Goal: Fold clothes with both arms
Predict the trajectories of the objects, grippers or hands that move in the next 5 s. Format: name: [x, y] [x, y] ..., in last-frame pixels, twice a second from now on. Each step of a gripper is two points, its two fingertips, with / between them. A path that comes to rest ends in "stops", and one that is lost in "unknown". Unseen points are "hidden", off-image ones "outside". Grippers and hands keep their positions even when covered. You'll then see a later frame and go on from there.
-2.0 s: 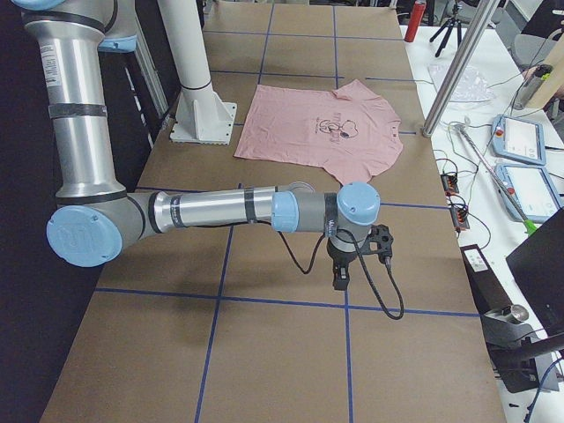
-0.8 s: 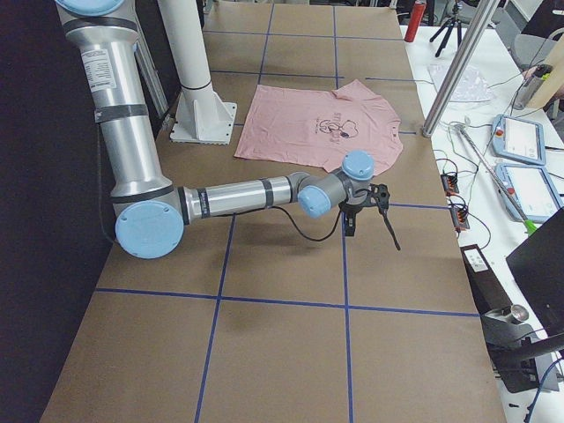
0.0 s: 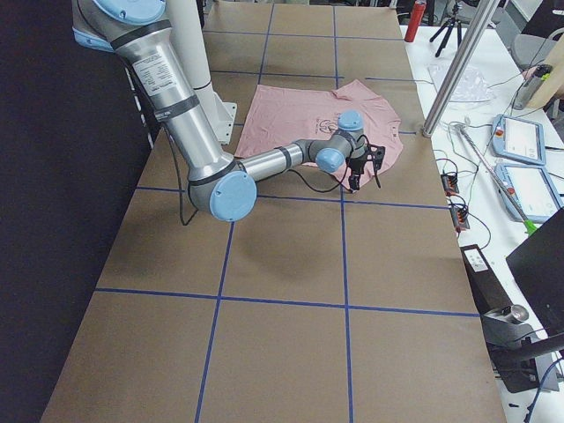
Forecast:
robot's left gripper: outside outside outside outside outside outside outside outside outside [337, 7]/[334, 9] [348, 48]/[346, 53]
robot's right gripper: [362, 174]/[357, 188] [363, 172]/[358, 186] [361, 177]/[356, 191] [357, 185]/[352, 197] [356, 187]/[352, 197] [353, 187]/[353, 188] [355, 167]/[354, 168] [365, 150]/[364, 150] [366, 148]/[364, 151] [365, 134]/[360, 149] [352, 134]/[346, 153]

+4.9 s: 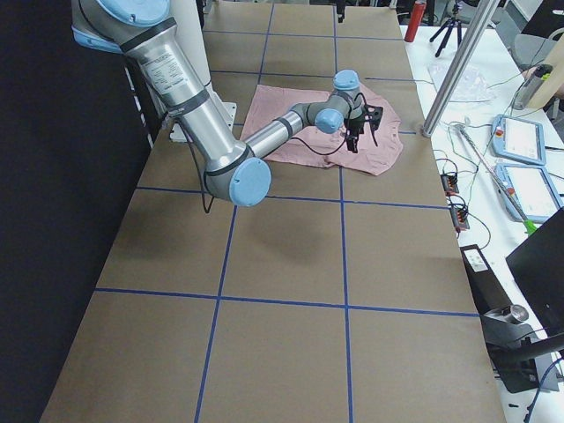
robot's left gripper: [346, 39]/[344, 44] [356, 66]/[354, 73] [355, 75]/[354, 81] [353, 79]/[352, 84] [354, 80]/[353, 85] [354, 81]/[353, 85] [357, 81]/[357, 81] [357, 88]/[357, 88] [363, 98]/[363, 98] [355, 91]/[356, 95] [328, 73]/[329, 76]
robot's right gripper: [355, 135]/[349, 153] [342, 137]/[336, 157] [339, 137]/[333, 157] [339, 137]/[333, 157] [339, 137]/[333, 158] [339, 138]/[333, 158] [339, 138]/[333, 158] [340, 137]/[334, 157] [340, 138]/[334, 158] [340, 136]/[333, 156] [323, 128]/[313, 147]

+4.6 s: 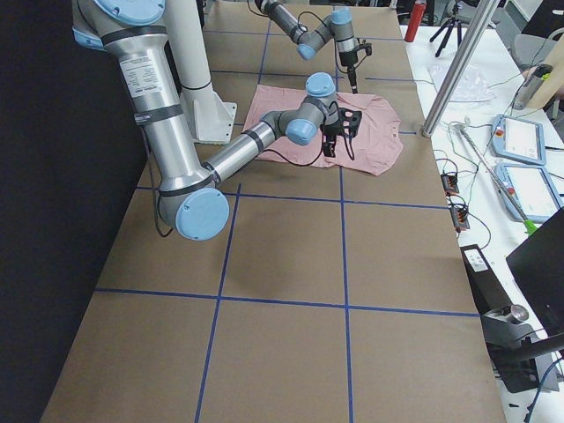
robot's left gripper: [349, 88]/[349, 92] [324, 69]/[324, 72] [321, 66]/[322, 69] [322, 66]/[323, 70] [322, 66]/[323, 70] [322, 66]/[324, 70] [317, 68]/[319, 71] [289, 72]/[292, 77] [267, 80]/[271, 87] [259, 83]/[262, 90] [259, 85]/[261, 91]
robot's right gripper: [339, 135]/[332, 155] [312, 128]/[302, 146] [268, 132]/[255, 146] [249, 143]/[237, 154] [243, 151]/[231, 160] [239, 154]/[234, 158] [237, 155]/[237, 155] [239, 150]/[238, 150] stops

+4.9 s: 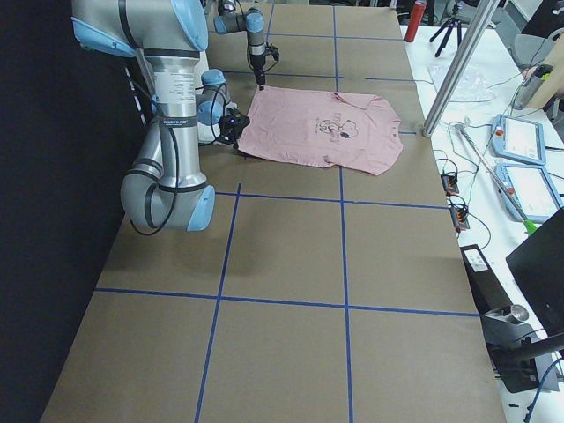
pink printed T-shirt: [319, 129] [317, 129] [315, 129] [316, 129] [323, 129] [330, 129] [337, 129] [342, 129] [345, 129] stops
robot's left gripper: [259, 84]/[262, 91] [259, 88]/[260, 89] [255, 86]/[255, 86] [241, 85]/[241, 86] [255, 79]/[256, 79] [303, 79]/[303, 80] [329, 70]/[329, 70] [335, 64]/[335, 64] [346, 71]/[346, 71] [356, 83]/[356, 83] [359, 86]/[360, 86]
robot's right gripper: [237, 148]/[237, 149] [237, 148]/[236, 148] [237, 149]/[237, 149] [233, 152]/[233, 152] [252, 149]/[252, 149] [300, 146]/[300, 146] [341, 143]/[341, 143] [354, 140]/[354, 140] [366, 146]/[366, 146] [373, 157]/[373, 157] [374, 159]/[373, 160]

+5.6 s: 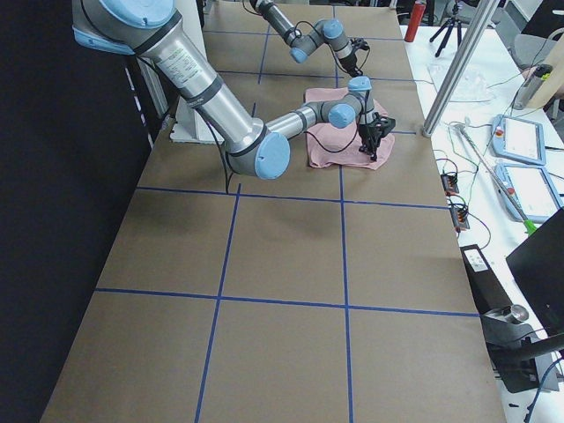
pink printed T-shirt: [348, 129] [348, 129] [348, 129] [348, 129] [348, 129] [348, 129] [346, 129] [324, 135] [296, 142] [292, 143] [292, 143]
robot's left gripper: [360, 86]/[360, 86] [360, 84]/[363, 86] [361, 79]/[365, 81] [359, 79]/[364, 80] [359, 79]/[363, 80] [359, 79]/[363, 80] [359, 79]/[364, 80] [360, 79]/[364, 80] [351, 78]/[356, 78] [323, 78]/[331, 76] [294, 87]/[302, 91]
robot's right gripper: [375, 160]/[374, 160] [380, 155]/[377, 160] [368, 147]/[357, 162] [327, 147]/[316, 163] [318, 155]/[310, 165] [315, 161]/[313, 164] [309, 161]/[309, 161] [279, 148]/[279, 148] [231, 138]/[230, 138] [244, 127]/[231, 138] [295, 119]/[282, 135]

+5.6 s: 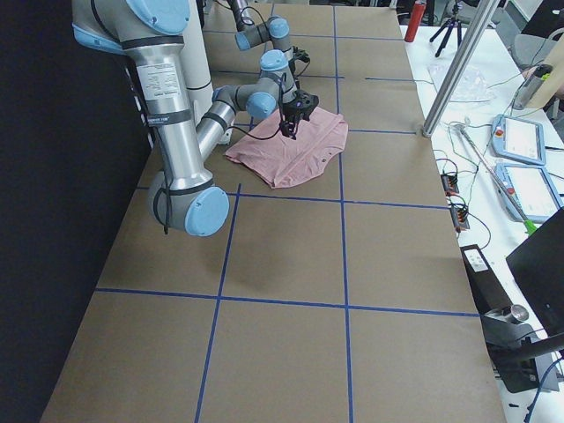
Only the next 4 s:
pink printed T-shirt: [292, 143] [292, 143] [292, 143] [292, 143] [303, 136] [315, 130] [323, 128] [331, 126] [336, 124]
robot's left gripper: [290, 94]/[296, 99] [291, 96]/[297, 101] [292, 98]/[297, 102] [294, 99]/[295, 101] [311, 91]/[311, 91] [354, 93]/[354, 93] [376, 93]/[376, 94] [376, 85]/[380, 90] [372, 77]/[376, 82]

